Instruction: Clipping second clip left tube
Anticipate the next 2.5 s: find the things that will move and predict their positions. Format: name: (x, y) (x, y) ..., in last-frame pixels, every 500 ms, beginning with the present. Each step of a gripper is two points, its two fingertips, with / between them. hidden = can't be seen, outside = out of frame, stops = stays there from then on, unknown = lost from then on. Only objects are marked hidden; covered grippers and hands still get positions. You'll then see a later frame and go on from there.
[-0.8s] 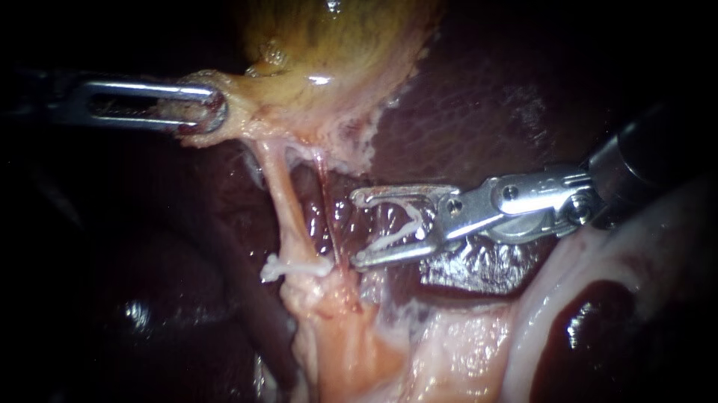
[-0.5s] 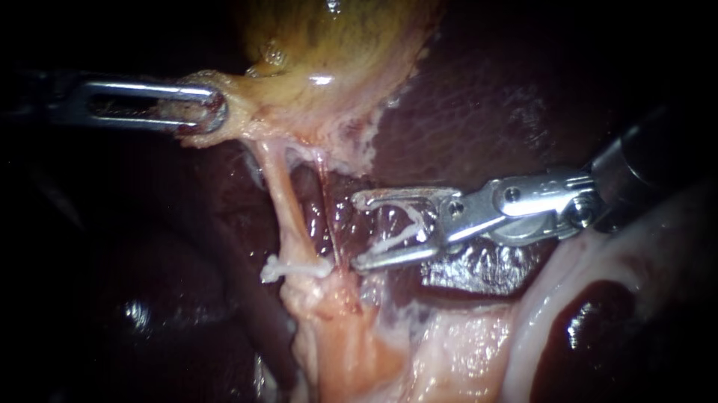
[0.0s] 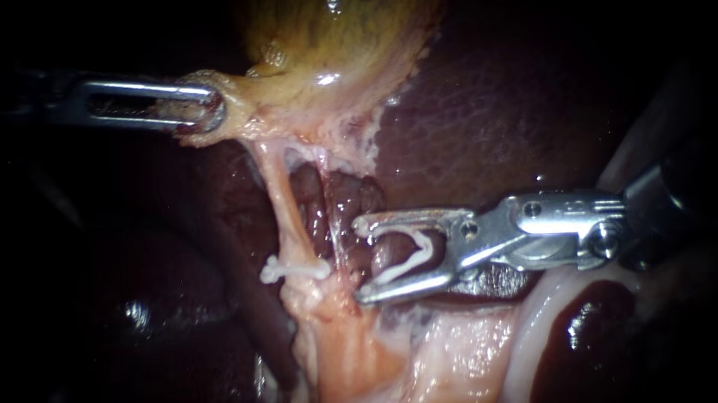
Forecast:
white surgical clip: (399, 254) (366, 246) (326, 244) (298, 266) (299, 276) (298, 280)
white surgical clip: (296, 268) (296, 268) (296, 268) (295, 276) (293, 297) (293, 306)
thick pink tissue tube: (289, 216) (289, 216) (289, 216) (287, 221) (287, 230) (287, 235)
right gripper: (355, 224)/(358, 298) (324, 215)/(322, 284) (285, 216)/(281, 283) (254, 243)/(255, 314) (253, 270)/(255, 296) (252, 279)/(253, 295)

